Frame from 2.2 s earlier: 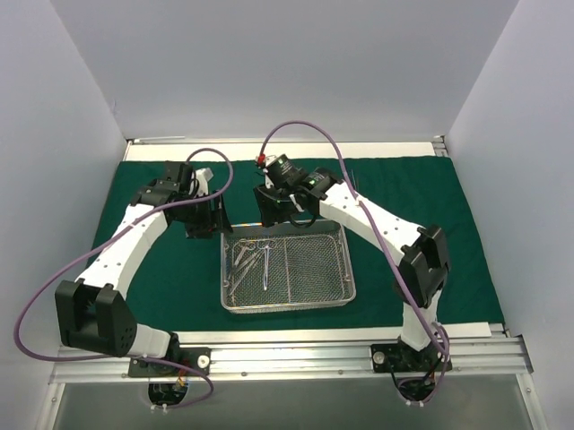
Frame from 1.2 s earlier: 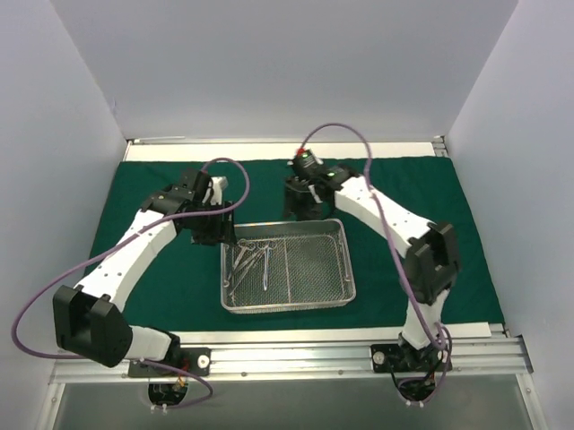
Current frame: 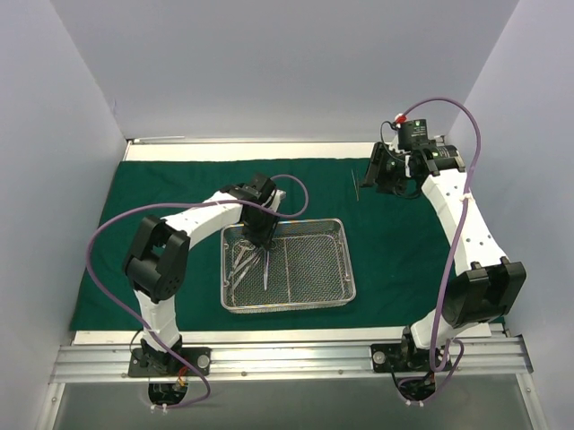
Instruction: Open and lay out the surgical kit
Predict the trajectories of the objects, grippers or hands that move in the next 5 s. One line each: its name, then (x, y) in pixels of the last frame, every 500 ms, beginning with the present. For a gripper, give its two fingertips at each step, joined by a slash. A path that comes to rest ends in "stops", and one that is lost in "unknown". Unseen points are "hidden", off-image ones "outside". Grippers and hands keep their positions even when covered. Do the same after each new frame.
small steel tweezers: (246, 262) (246, 262) (246, 263) (285, 221) (291, 222) (295, 224) (295, 219) (296, 204) (296, 202) (283, 204) hidden
left gripper: (267, 250)/(257, 247) (262, 257)/(254, 254) (258, 255)/(254, 254) (286, 225)/(284, 227) (293, 225)/(290, 227) (295, 221)/(292, 224) (295, 220)/(293, 222) (298, 218)/(295, 220) (300, 218)/(298, 220) (287, 225)/(284, 228) (274, 268)/(272, 271)
right gripper: (361, 186)/(378, 192) (361, 189)/(378, 194) (361, 189)/(378, 194) (317, 192)/(331, 193) (292, 202)/(301, 206) (286, 206)/(291, 209) (288, 200)/(291, 204) (294, 187)/(296, 191) (294, 185)/(297, 189) (303, 185)/(321, 193) (299, 212)/(287, 263)

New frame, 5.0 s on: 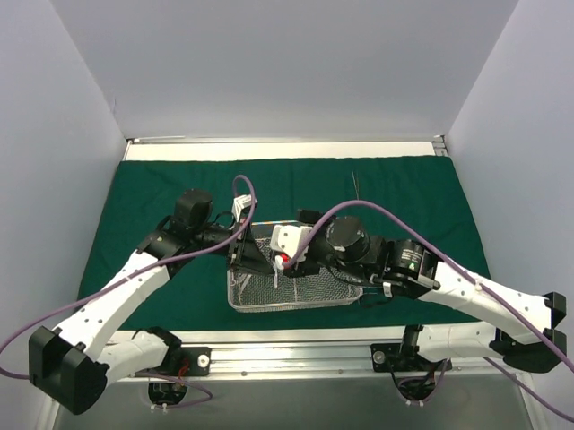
left gripper: (274, 271)/(271, 273) (259, 299)/(257, 302) (254, 311)/(251, 313) (254, 307)/(246, 316) (244, 267)/(228, 283) (229, 228)/(209, 244) (226, 228)/(200, 243) (233, 232)/(205, 243) (239, 231)/(211, 242) (251, 238)/(225, 244) (262, 249)/(241, 252)
right gripper: (299, 213)/(285, 267) (272, 258)/(271, 288) (255, 271)/(252, 303) (254, 275)/(251, 300) (284, 233)/(284, 245) (327, 182)/(331, 186) (343, 175)/(348, 177) (344, 183)/(349, 184) (340, 188)/(347, 189) (334, 186)/(347, 189) (340, 189)/(354, 191)

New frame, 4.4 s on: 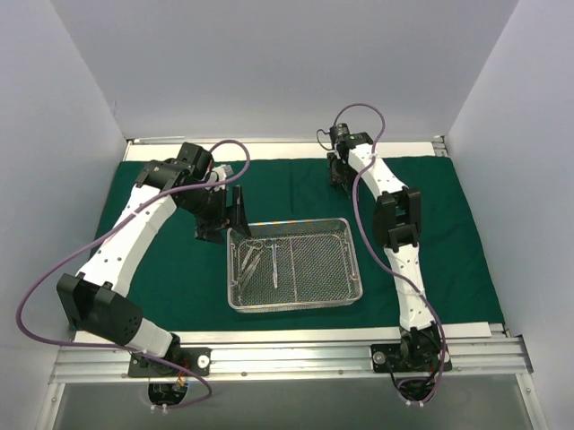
long steel scissors: (274, 262) (274, 262) (274, 262) (274, 263) (273, 263) (276, 256) (279, 247) (272, 248) (265, 232) stops
left gripper: (249, 236)/(222, 243) (260, 247)/(239, 251) (272, 257)/(255, 259) (280, 266)/(268, 266) (275, 267)/(269, 266) (276, 262)/(272, 262) (280, 255)/(276, 258) (273, 254)/(271, 257) (265, 240)/(263, 243) (264, 237)/(262, 241) (263, 234)/(261, 238)
right gripper: (333, 185)/(346, 188) (339, 188)/(353, 191) (346, 191)/(360, 193) (352, 193)/(366, 195) (352, 193)/(366, 195) (344, 199)/(359, 210) (331, 206)/(342, 232) (312, 207)/(306, 240) (273, 219)/(275, 249) (268, 213)/(270, 239) (263, 208)/(264, 229)

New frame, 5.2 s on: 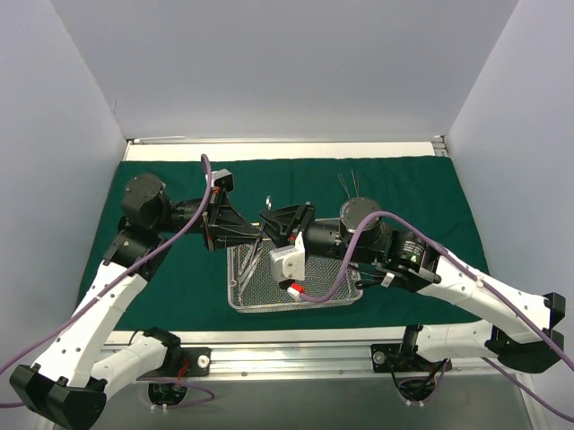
long steel scissors: (263, 229) (276, 204) (308, 175) (323, 172) (328, 178) (329, 181) stops
left gripper: (263, 233)/(261, 236) (250, 207)/(252, 228) (243, 206)/(235, 218) (241, 210)/(230, 219) (244, 212)/(232, 222) (245, 213)/(233, 223) (249, 216)/(236, 226) (258, 232)/(244, 236) (262, 244)/(247, 244) (257, 249)/(244, 248) (255, 253)/(245, 251)
right gripper: (260, 213)/(264, 225) (277, 199)/(279, 205) (306, 175)/(310, 177) (321, 174)/(325, 175) (326, 181)/(330, 181) (327, 185)/(332, 185) (324, 186)/(336, 187) (327, 172)/(342, 173) (345, 171)/(361, 173) (371, 192)/(387, 195) (373, 201)/(388, 204)

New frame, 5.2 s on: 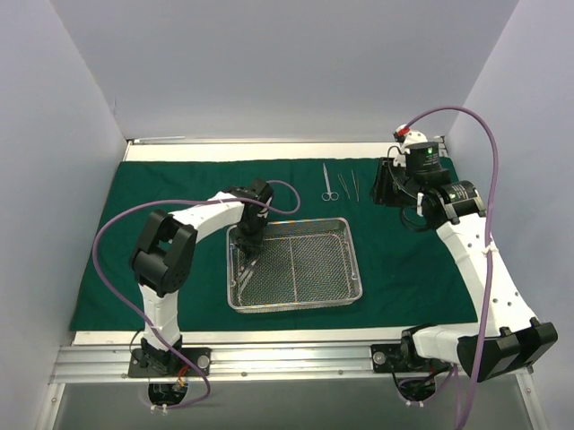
curved steel scissors: (248, 256) (248, 256) (253, 251) (267, 236) (278, 225) (283, 222) (283, 219) (284, 204) (283, 200) (252, 192) (258, 204)
left gripper: (254, 254)/(246, 253) (252, 254)/(247, 253) (257, 246)/(253, 245) (271, 232)/(267, 232) (283, 220)/(278, 221) (287, 213)/(283, 213) (292, 214)/(283, 215) (288, 227)/(282, 229) (287, 232)/(282, 234) (264, 218)/(261, 222) (266, 228)/(264, 232)
right gripper: (373, 202)/(388, 205) (374, 200)/(389, 204) (363, 199)/(379, 205) (311, 198)/(325, 201) (292, 187)/(305, 193) (285, 195)/(293, 201) (287, 195)/(291, 199) (286, 188)/(290, 191) (280, 184)/(292, 192) (295, 174)/(318, 193) (272, 192)/(269, 223)

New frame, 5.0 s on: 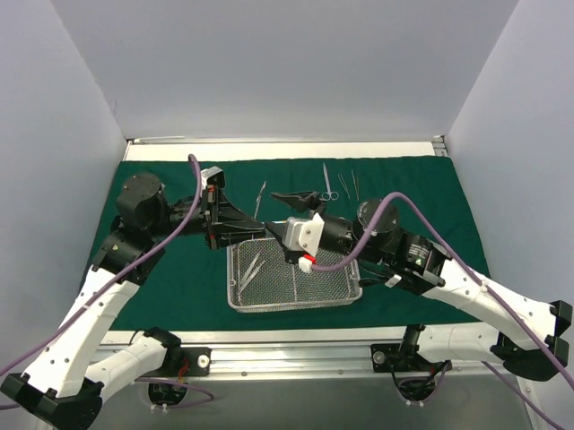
curved steel scissors: (258, 205) (257, 203) (254, 202) (251, 201) (252, 200) (251, 196) (260, 183) (295, 173) (311, 168) (317, 170) (312, 186)
left gripper: (266, 228)/(265, 233) (265, 227)/(263, 232) (262, 224)/(261, 228) (260, 222)/(259, 227) (260, 223)/(259, 227) (261, 217)/(262, 223) (253, 191)/(265, 227) (238, 191)/(237, 223) (235, 202)/(214, 224) (238, 216)/(210, 228) (250, 225)/(225, 228)
right gripper: (271, 193)/(265, 225) (269, 189)/(264, 217) (259, 189)/(258, 215) (253, 186)/(251, 211) (253, 185)/(252, 207) (249, 186)/(250, 198) (258, 176)/(258, 187) (291, 175)/(293, 180) (310, 175)/(315, 177) (316, 173)/(321, 173) (310, 188)/(316, 188)

